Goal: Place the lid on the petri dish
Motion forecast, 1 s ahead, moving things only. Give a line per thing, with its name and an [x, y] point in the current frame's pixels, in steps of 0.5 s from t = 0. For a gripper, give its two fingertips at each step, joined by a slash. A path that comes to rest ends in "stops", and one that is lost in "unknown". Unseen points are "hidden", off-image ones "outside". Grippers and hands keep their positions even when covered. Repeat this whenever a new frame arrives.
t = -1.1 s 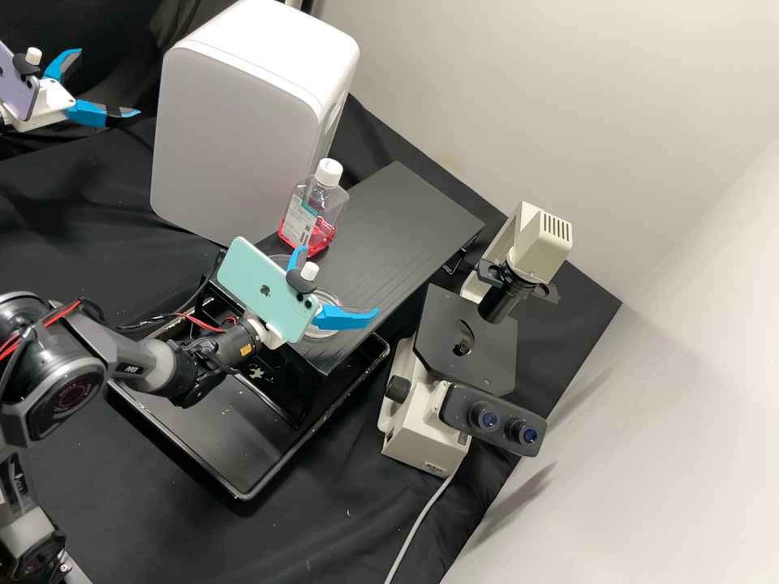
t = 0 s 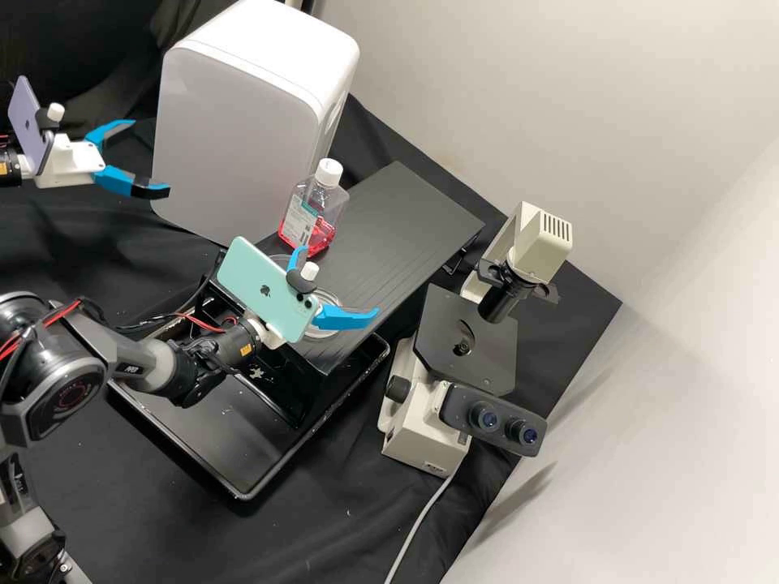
robot's left gripper: [160, 190]/[129, 130] [145, 245]/[139, 178] [133, 277]/[143, 206]

